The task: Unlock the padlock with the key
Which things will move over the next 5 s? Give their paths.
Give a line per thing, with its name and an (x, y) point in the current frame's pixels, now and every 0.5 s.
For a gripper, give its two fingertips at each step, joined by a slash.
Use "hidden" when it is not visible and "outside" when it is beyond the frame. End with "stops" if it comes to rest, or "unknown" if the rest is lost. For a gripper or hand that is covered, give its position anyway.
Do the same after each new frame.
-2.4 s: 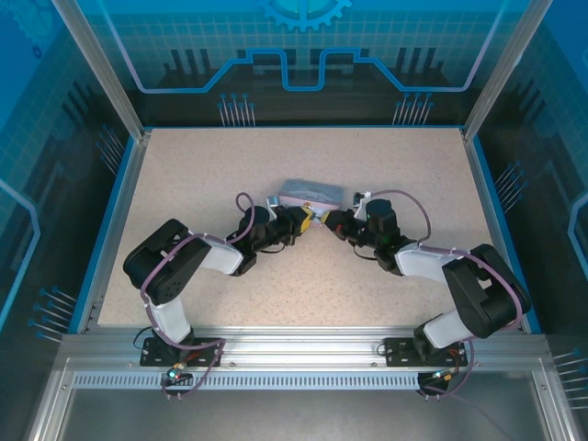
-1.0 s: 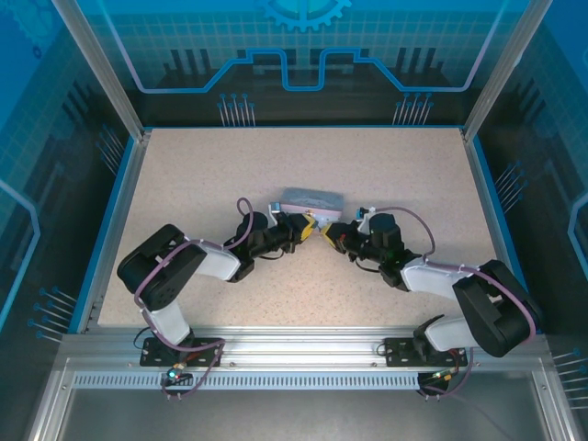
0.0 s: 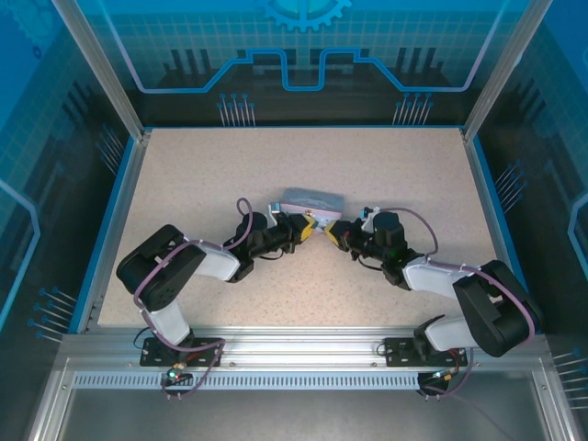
small metal key on ring: (323, 230) (321, 229) (318, 226) (312, 221) (317, 232) stops
robot's right gripper: (327, 229)/(327, 229) (323, 228)/(323, 228) (319, 223)/(319, 223) (313, 219)/(314, 219) (307, 213)/(315, 230) (317, 226)/(332, 240) (312, 222)/(325, 218) (316, 231)/(329, 221) (317, 236)/(327, 227) (317, 239)/(327, 230) (319, 236)/(323, 233)

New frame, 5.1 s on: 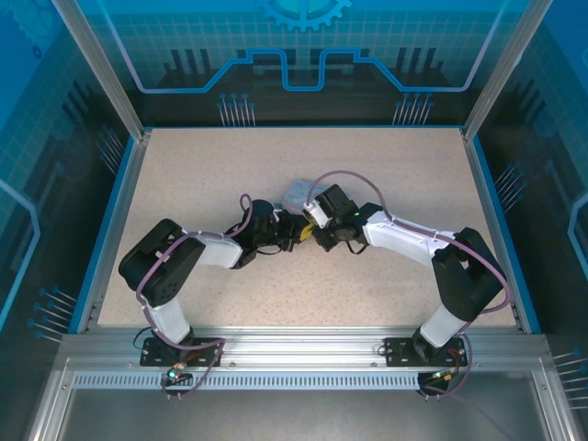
blue and pink tin box: (314, 204) (315, 203) (316, 207) (312, 205) (309, 203) (300, 190) stops
small metal key on ring: (317, 232) (319, 231) (320, 239) (312, 242) (304, 245) (304, 229) stops
robot's left gripper: (312, 228)/(312, 226) (313, 226)/(313, 223) (311, 233)/(312, 231) (310, 250)/(312, 246) (298, 264)/(306, 252) (276, 221)/(289, 208) (270, 192)/(287, 175) (271, 189)/(287, 171) (271, 188)/(287, 170) (270, 185)/(286, 166) (271, 184)/(287, 165)
robot's right gripper: (319, 235)/(322, 233) (320, 232)/(328, 228) (320, 245)/(334, 244) (316, 248)/(330, 251) (312, 226)/(328, 231) (311, 196)/(326, 202) (314, 219)/(327, 223) (302, 220)/(315, 222) (299, 218)/(309, 219) stops

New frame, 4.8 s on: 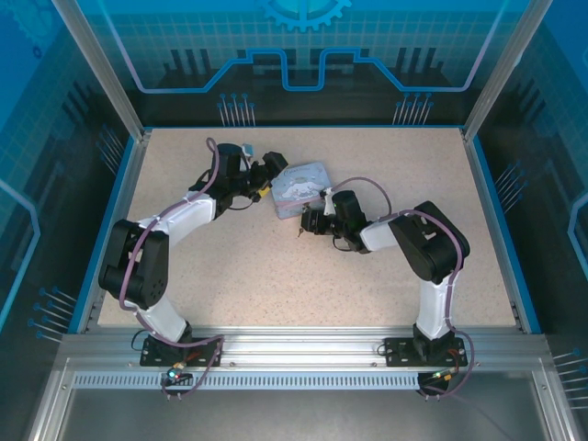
blue and pink tin box: (302, 190) (302, 190) (301, 192) (305, 195) (308, 198) (311, 199) (313, 198) stops
small blue padlock: (306, 218) (306, 218) (307, 219) (313, 222) (318, 223) (321, 223) (323, 221) (326, 218) (329, 214) (330, 211) (334, 208)
small metal key on ring: (302, 229) (302, 227) (303, 228) (309, 230) (314, 233) (317, 233) (319, 231) (321, 228) (325, 224) (327, 222) (330, 219)
robot's left gripper: (271, 185)/(287, 165) (271, 185)/(287, 165) (264, 186)/(283, 168) (256, 196)/(282, 184) (262, 203)/(290, 196) (262, 215)/(290, 209) (264, 215)/(293, 209) (268, 214)/(295, 209) (272, 214)/(297, 209) stops
robot's right gripper: (302, 220)/(309, 220) (305, 221)/(308, 221) (307, 222)/(309, 223) (316, 226)/(317, 226) (319, 227)/(320, 228) (322, 228)/(323, 228) (325, 227)/(325, 227) (325, 222)/(325, 223) (331, 216)/(331, 216) (333, 213)/(333, 213) (336, 208)/(337, 208)

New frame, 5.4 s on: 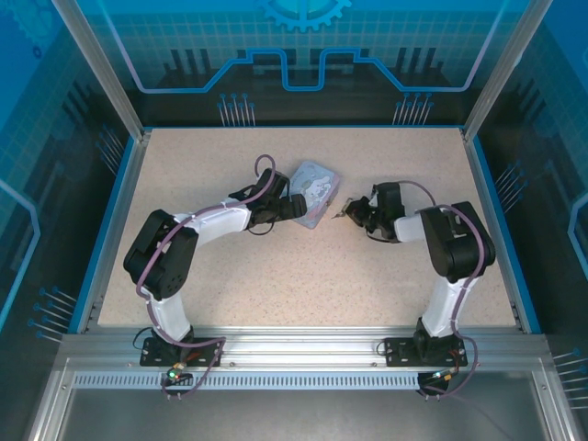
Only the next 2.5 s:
small blue padlock: (346, 208) (365, 225) stops
small metal key on ring: (339, 215) (357, 231) stops
robot's left gripper: (274, 213)/(299, 208) (266, 217)/(296, 212) (228, 193)/(261, 186) (177, 214)/(210, 208) (185, 213)/(216, 210) (186, 209)/(217, 206)
robot's right gripper: (347, 210)/(347, 210) (363, 219)/(375, 233) (395, 199)/(422, 216) (405, 206)/(438, 212) (383, 211)/(414, 209) (379, 208)/(409, 203)

